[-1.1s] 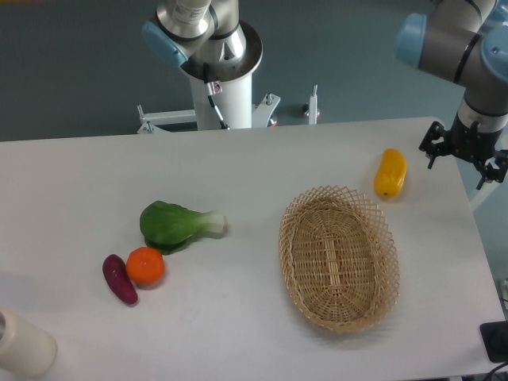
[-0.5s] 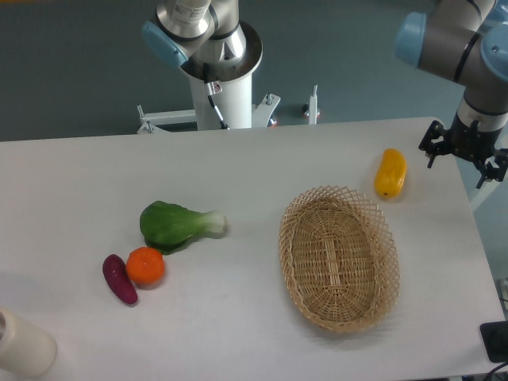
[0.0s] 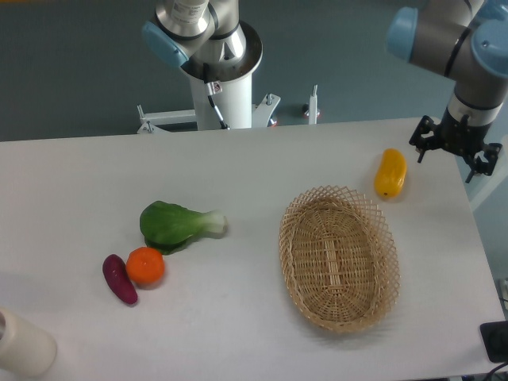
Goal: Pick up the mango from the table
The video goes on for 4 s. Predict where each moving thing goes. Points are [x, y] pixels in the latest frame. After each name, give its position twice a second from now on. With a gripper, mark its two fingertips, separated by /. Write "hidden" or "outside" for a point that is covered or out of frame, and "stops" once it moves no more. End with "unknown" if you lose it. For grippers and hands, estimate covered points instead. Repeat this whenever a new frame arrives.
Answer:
yellow mango: [391, 173] [391, 173] [391, 173] [391, 173] [391, 173] [391, 173] [400, 171] [420, 169] [431, 168]
gripper: [467, 179]/[423, 161] [439, 165]/[398, 148] [428, 172]/[389, 155] [413, 183]/[377, 166] [405, 186]/[370, 168] [401, 188]/[371, 174] [401, 186]/[385, 178] [431, 182]/[412, 175] [446, 185]/[424, 176]

